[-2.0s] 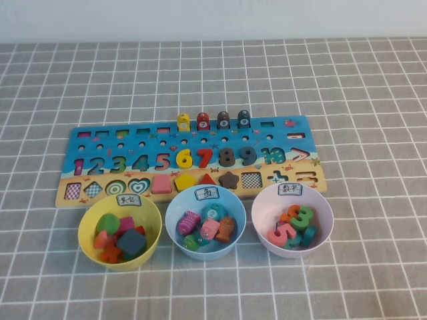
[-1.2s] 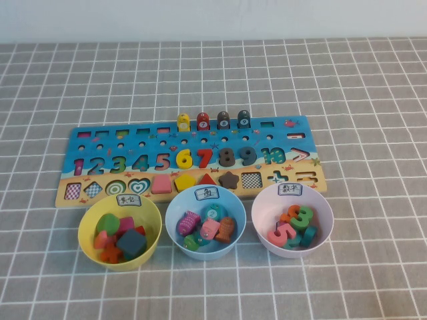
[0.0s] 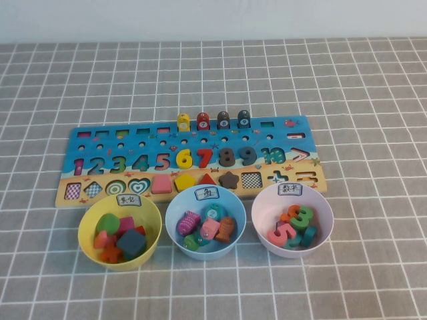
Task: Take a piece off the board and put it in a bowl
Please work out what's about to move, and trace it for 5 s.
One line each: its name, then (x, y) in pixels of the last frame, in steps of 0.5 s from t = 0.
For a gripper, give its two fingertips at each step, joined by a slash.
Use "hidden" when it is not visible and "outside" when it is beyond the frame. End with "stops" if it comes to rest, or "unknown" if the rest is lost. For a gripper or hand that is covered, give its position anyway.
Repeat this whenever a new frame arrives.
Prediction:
dark gray number 9 piece: (248, 156) (248, 156) (248, 156) (248, 156) (248, 156) (248, 156) (248, 156) (248, 155) (248, 150) (247, 145) (249, 139)
robot's right gripper: outside (405, 269)/(405, 269) (334, 186)/(334, 186) (263, 156)/(272, 155) (240, 142)/(261, 140) (240, 148)/(261, 145) (241, 153)/(262, 150) (241, 156)/(261, 152) (241, 160)/(260, 156) (245, 159)/(257, 156) (237, 141)/(251, 138)

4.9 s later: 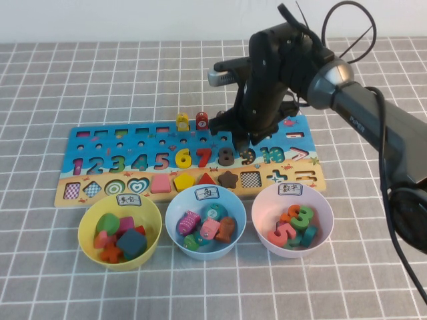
dark gray number 9 piece: (247, 141) (257, 131) (286, 145) (342, 217) (352, 243) (323, 240) (307, 238) (302, 239) stops
robot's right gripper: (238, 144)/(252, 141) (236, 121)/(250, 118) (279, 145)/(294, 142) (316, 210)/(332, 207) (325, 227)/(341, 224) (300, 236)/(316, 233) (290, 234)/(305, 231) (282, 228)/(304, 223) (300, 231)/(304, 230) (353, 246)/(354, 246) (397, 295)/(397, 295)

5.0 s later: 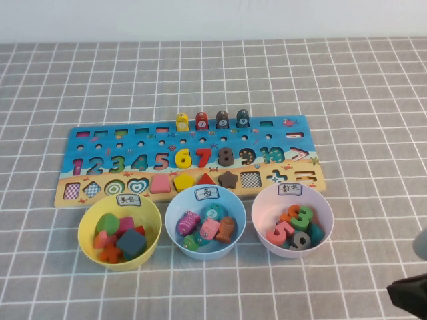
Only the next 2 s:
robot's right gripper: (397, 295)/(397, 295) outside outside outside outside

